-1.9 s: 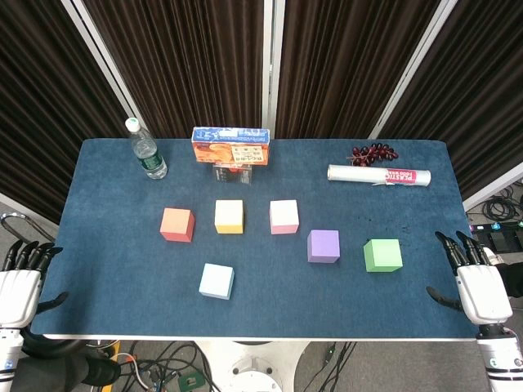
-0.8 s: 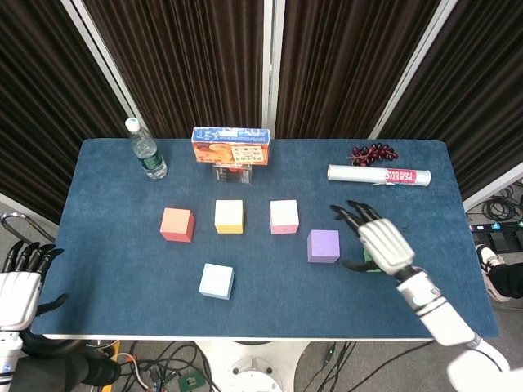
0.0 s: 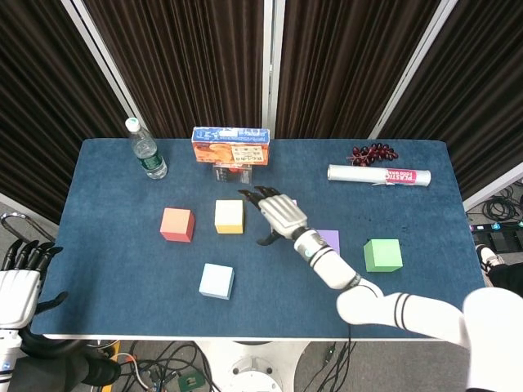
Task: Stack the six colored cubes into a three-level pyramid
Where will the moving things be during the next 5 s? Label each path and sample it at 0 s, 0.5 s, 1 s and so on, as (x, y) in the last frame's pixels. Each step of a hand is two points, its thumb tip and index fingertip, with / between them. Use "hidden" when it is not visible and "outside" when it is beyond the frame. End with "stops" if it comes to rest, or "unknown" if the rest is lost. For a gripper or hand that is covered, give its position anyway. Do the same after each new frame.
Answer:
yellow cube: (229, 216) (229, 216) (227, 216) (234, 218) (238, 222) stops
pink cube: (284, 216) (284, 216) (284, 216) (284, 216) (284, 216) (284, 216) (284, 216) (281, 219) (274, 221) (266, 223) (262, 223)
right robot hand: (257, 242)/(238, 191) (238, 235)/(221, 187) (223, 230)/(210, 189) (228, 231)/(216, 191) (233, 235)/(222, 194) (244, 234)/(231, 188) (269, 229)/(259, 183) (275, 230)/(267, 183) (268, 233)/(258, 186) (259, 235)/(249, 188) (255, 236)/(245, 188)

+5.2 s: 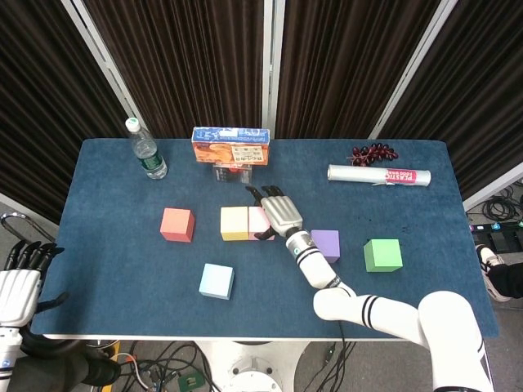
red cube: (177, 225) (177, 225) (177, 225) (177, 225) (177, 225) (177, 225) (177, 225) (177, 225) (179, 224) (187, 224) (198, 226)
left robot hand: (68, 293)/(64, 249) (67, 294)/(64, 249) (67, 294)/(64, 249) (67, 294)/(63, 249) (69, 292)/(65, 248) (80, 284)/(81, 239) (121, 259)/(133, 214) (157, 244)/(172, 201) (172, 241)/(186, 202) (186, 238)/(194, 204) (198, 240)/(208, 205)
right robot hand: (254, 235)/(245, 187) (252, 237)/(243, 189) (249, 238)/(240, 191) (248, 240)/(239, 193) (248, 241)/(239, 194) (263, 237)/(254, 188) (317, 227)/(314, 171) (361, 234)/(367, 176) (364, 237)/(371, 180) (368, 238)/(374, 182) (371, 238)/(379, 183)

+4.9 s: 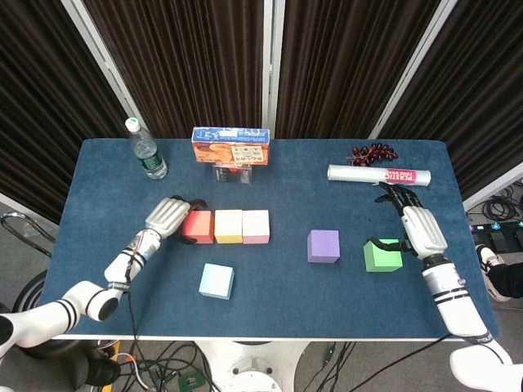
red cube: (198, 226) (200, 226) (204, 227) stops
left robot hand: (197, 240)/(207, 205) (201, 239)/(211, 205) (204, 241)/(215, 206) (204, 239)/(216, 204) (207, 238)/(218, 204) (206, 240)/(218, 206) (209, 239)/(220, 205) (209, 240)/(221, 205) (208, 240)/(220, 204) (202, 239)/(216, 203) (202, 238)/(215, 201)
right robot hand: (370, 238)/(378, 183) (375, 238)/(384, 184) (377, 238)/(388, 184) (379, 238)/(391, 184) (381, 238)/(393, 184) (381, 238)/(393, 184) (383, 238)/(395, 184) (383, 238)/(395, 184) (382, 238)/(394, 184) (375, 241)/(386, 187) (370, 241)/(380, 186)

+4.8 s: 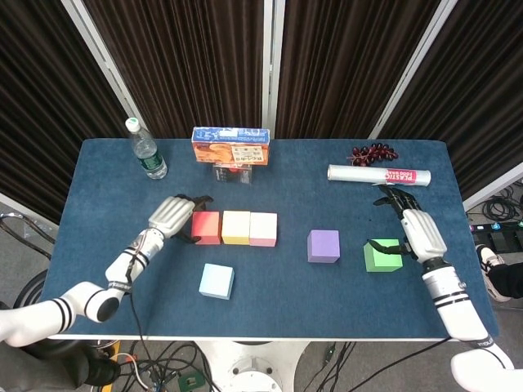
left robot hand: (201, 238)/(213, 200) (204, 239)/(217, 202) (207, 240)/(221, 203) (210, 240)/(224, 204) (209, 241)/(225, 205) (203, 241)/(220, 205) (175, 240)/(189, 195) (143, 252)/(150, 205) stops
right robot hand: (369, 240)/(378, 185) (372, 241)/(381, 186) (374, 241)/(385, 186) (376, 241)/(387, 187) (375, 241)/(386, 187) (365, 243)/(373, 188) (329, 244)/(328, 190) (279, 248)/(268, 194) (261, 241)/(252, 193) stops

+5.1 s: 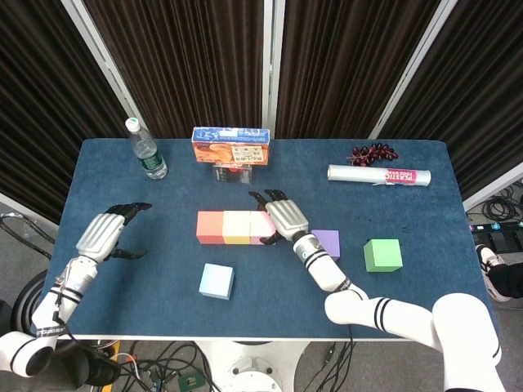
light blue cube: (217, 281) (217, 281) (217, 281) (217, 281) (217, 281) (217, 281) (217, 281) (213, 266) (208, 220) (217, 210) (220, 216)
left robot hand: (147, 251)/(152, 206) (147, 252)/(153, 206) (148, 252)/(154, 206) (155, 268)/(169, 225) (175, 292)/(199, 253) (199, 298)/(226, 263) (211, 296)/(235, 265) (211, 283)/(225, 246) (209, 237)/(217, 197) (217, 225)/(227, 189) (219, 232)/(232, 196)
right robot hand: (260, 239)/(248, 193) (259, 238)/(247, 191) (262, 238)/(250, 191) (315, 235)/(312, 181) (345, 243)/(347, 187) (352, 246)/(355, 189) (356, 247)/(360, 191) (363, 244)/(370, 188) (372, 241)/(382, 183) (375, 242)/(386, 185) (377, 242)/(387, 185)

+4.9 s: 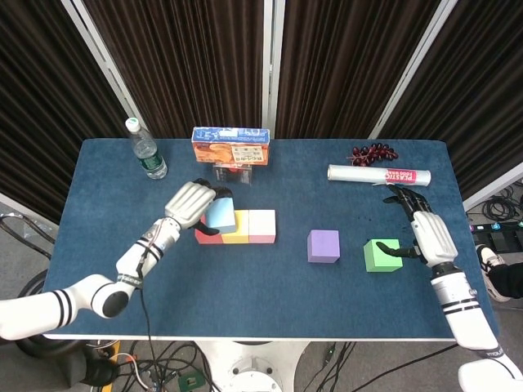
left robot hand: (220, 232)/(232, 196) (217, 232)/(232, 197) (218, 232)/(233, 197) (217, 232)/(232, 197) (216, 231)/(231, 197) (215, 231)/(231, 197) (215, 231)/(231, 196) (215, 232)/(232, 196) (212, 232)/(232, 194) (201, 229)/(216, 186) (165, 228)/(172, 182)
right robot hand: (377, 243)/(387, 185) (376, 242)/(387, 185) (375, 241)/(386, 185) (375, 241)/(386, 185) (375, 241)/(387, 185) (375, 241)/(387, 185) (376, 241)/(388, 185) (377, 241)/(389, 185) (378, 241)/(391, 185) (375, 242)/(387, 185) (363, 255)/(368, 200)

